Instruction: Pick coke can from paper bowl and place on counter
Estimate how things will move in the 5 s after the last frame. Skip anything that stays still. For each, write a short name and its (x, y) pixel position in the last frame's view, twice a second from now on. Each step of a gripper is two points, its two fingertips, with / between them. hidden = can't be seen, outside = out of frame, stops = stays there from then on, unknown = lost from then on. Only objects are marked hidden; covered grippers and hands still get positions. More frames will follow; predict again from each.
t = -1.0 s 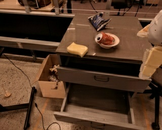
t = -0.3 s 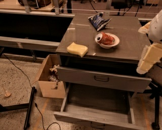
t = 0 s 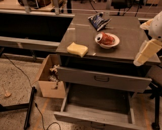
robot gripper: (136, 64)/(141, 27) (131, 58)/(141, 25) (129, 57)/(139, 26) (125, 56)/(136, 25) (114, 53)/(126, 22) (108, 51)/(118, 22) (104, 51)/(113, 21) (103, 47)/(113, 19) (102, 46)/(113, 19) (101, 47)/(110, 24) (98, 45)/(104, 31)

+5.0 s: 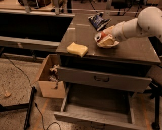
red coke can: (104, 38) (104, 37) (106, 33) (115, 30) (125, 26) (135, 29) (138, 34) (136, 38) (135, 40) stops
robot gripper: (98, 45)/(104, 31) (99, 42)/(104, 30) (100, 37)/(106, 25) (109, 32)/(117, 21) (118, 28)/(127, 18) (128, 29)/(139, 20) (132, 34)/(143, 27) (131, 36)/(142, 32) (130, 38)/(141, 34) (127, 41)/(144, 35) (125, 45)/(154, 35)

